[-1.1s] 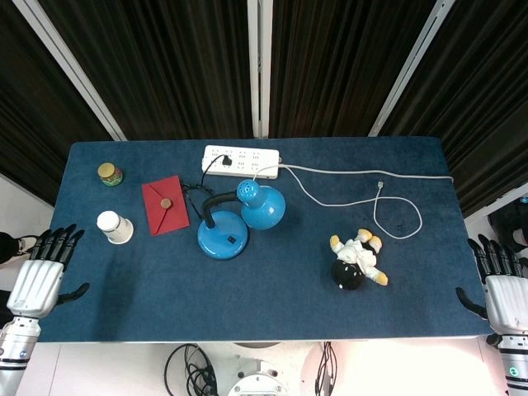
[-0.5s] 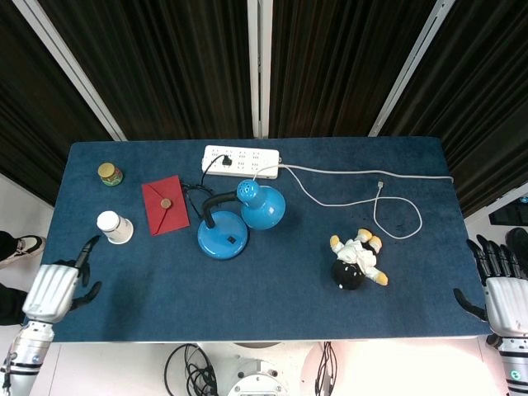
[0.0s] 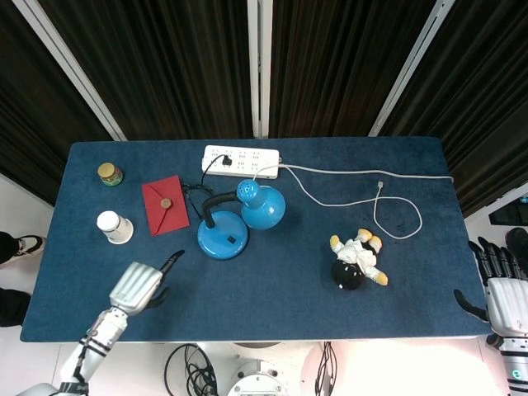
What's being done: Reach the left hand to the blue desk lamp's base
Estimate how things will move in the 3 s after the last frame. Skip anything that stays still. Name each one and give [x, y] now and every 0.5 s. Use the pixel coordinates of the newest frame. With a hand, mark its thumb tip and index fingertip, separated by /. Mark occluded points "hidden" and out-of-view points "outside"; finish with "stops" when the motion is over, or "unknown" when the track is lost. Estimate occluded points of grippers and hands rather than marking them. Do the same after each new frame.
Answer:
left robot hand: [167, 289]/[183, 252] [203, 279]/[220, 244] [215, 274]/[234, 239] [217, 274]/[234, 239] [217, 275]/[233, 240] [203, 274]/[216, 240] [144, 273]/[149, 238]

